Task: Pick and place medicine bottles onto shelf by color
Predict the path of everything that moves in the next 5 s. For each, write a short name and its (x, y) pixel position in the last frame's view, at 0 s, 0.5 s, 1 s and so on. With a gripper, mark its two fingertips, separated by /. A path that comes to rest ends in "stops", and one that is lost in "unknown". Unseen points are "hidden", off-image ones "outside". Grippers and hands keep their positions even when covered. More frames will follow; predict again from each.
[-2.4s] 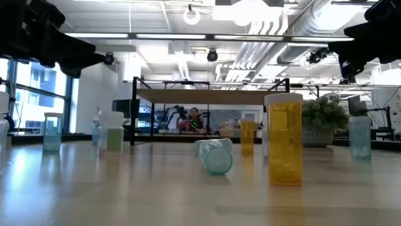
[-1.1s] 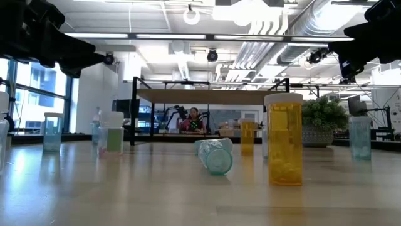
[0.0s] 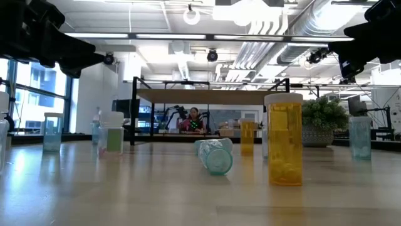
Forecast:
robot's left gripper: (104, 58)/(95, 50) (104, 58)/(95, 50) (104, 58)/(96, 50) (104, 58)/(96, 50) (104, 58)/(96, 50) (104, 56)/(96, 47) (104, 55)/(96, 46) (105, 42)/(97, 32) (105, 20)/(98, 11) (108, 26)/(106, 18) (110, 33)/(108, 25)
robot's right gripper: (343, 35)/(329, 47) (343, 35)/(329, 47) (343, 35)/(329, 47) (343, 35)/(329, 47) (343, 35)/(329, 47) (343, 35)/(328, 47) (342, 27)/(328, 41) outside/(326, 1) outside (279, 27)/(275, 35) (264, 66)/(258, 72)

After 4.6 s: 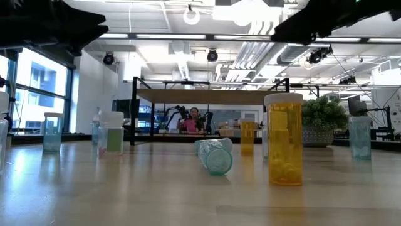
small orange pill bottle: (247, 137) (247, 137) (247, 137) (246, 137) (246, 137) (246, 137) (241, 80) (248, 41) (251, 55) (251, 75) (252, 83)
robot's left gripper: (109, 28)/(106, 19) (110, 33)/(108, 25) (110, 33)/(108, 25) (110, 32)/(108, 25) (110, 32)/(108, 25) (111, 37)/(108, 31) (111, 48)/(109, 40) (111, 54)/(109, 45) (111, 62)/(108, 53) (111, 61)/(109, 52) (111, 50)/(110, 43)
robot's right gripper: (273, 34)/(269, 41) (261, 68)/(255, 74) (249, 99)/(243, 104) (245, 116)/(239, 120) (245, 124)/(239, 126) (243, 126)/(240, 127) (240, 73)/(238, 76) (248, 28)/(250, 30) (248, 51)/(251, 53) (248, 79)/(251, 80) (249, 85)/(252, 86)

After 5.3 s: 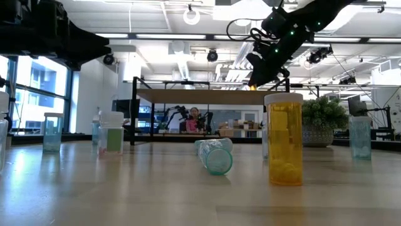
robot's left gripper: (111, 50)/(110, 43) (111, 50)/(110, 43) (111, 50)/(110, 42) (111, 50)/(109, 42) (111, 49)/(107, 40) (114, 52)/(111, 43) (109, 52)/(100, 41) (88, 43)/(75, 29) (61, 79)/(47, 72) (54, 102)/(43, 100) (55, 111)/(44, 111)
robot's right gripper: (248, 86)/(254, 87) (249, 71)/(256, 74) (260, 49)/(264, 56) (270, 34)/(269, 44) (274, 44)/(269, 54) (256, 5)/(252, 17) (260, 12)/(256, 24) (261, 14)/(257, 27) (262, 17)/(258, 29) stops

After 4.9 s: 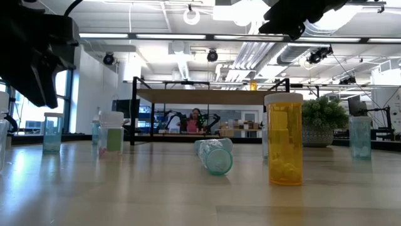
blue pill bottle: (53, 132) (53, 132) (53, 132) (53, 130) (72, 112) (118, 73) (157, 47) (169, 71) (167, 82) stops
robot's left gripper: (55, 108)/(43, 107) (58, 117)/(48, 120) (63, 117)/(56, 119) (61, 117)/(56, 118) (86, 90)/(82, 90) (141, 46)/(141, 46) (160, 37)/(162, 37) (172, 65)/(174, 65) (168, 78)/(170, 78) (167, 81)/(169, 81) (167, 81)/(169, 82)
robot's right gripper: (263, 19)/(259, 31) (264, 20)/(260, 32) (264, 21)/(260, 32) (264, 21)/(260, 33) (264, 21)/(260, 33) (263, 25)/(260, 36) stops

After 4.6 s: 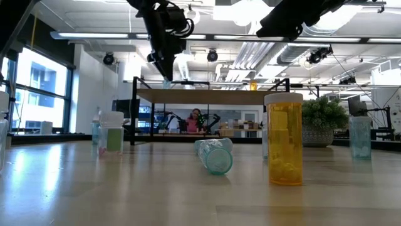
robot's left gripper: (167, 81)/(170, 81) (168, 81)/(169, 81) (172, 75)/(174, 74) (170, 80)/(172, 80) (167, 70)/(169, 70) (167, 78)/(169, 79) (165, 80)/(167, 81) (165, 82)/(167, 82) (163, 83)/(167, 83) (168, 63)/(172, 63) (166, 51)/(168, 47)

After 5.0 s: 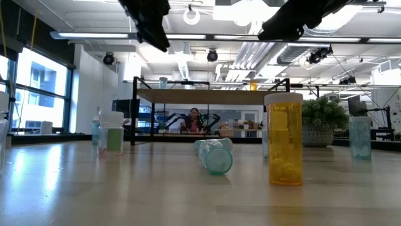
clear pill bottle: (272, 136) (272, 136) (272, 136) (272, 136) (272, 136) (272, 136) (272, 135) (270, 123) (239, 70) (223, 38) (227, 41)
robot's left gripper: (166, 51)/(168, 47) (155, 45)/(156, 38) (149, 58)/(151, 51) (148, 45)/(151, 39) stops
robot's right gripper: (262, 30)/(259, 39) (263, 32)/(259, 40) (269, 27)/(262, 39) (274, 61)/(262, 72) (276, 94)/(263, 101) (280, 120)/(266, 124) (277, 126)/(266, 129) (275, 119)/(268, 122) (239, 53)/(237, 59) (217, 27)/(220, 30) (229, 37)/(234, 40)

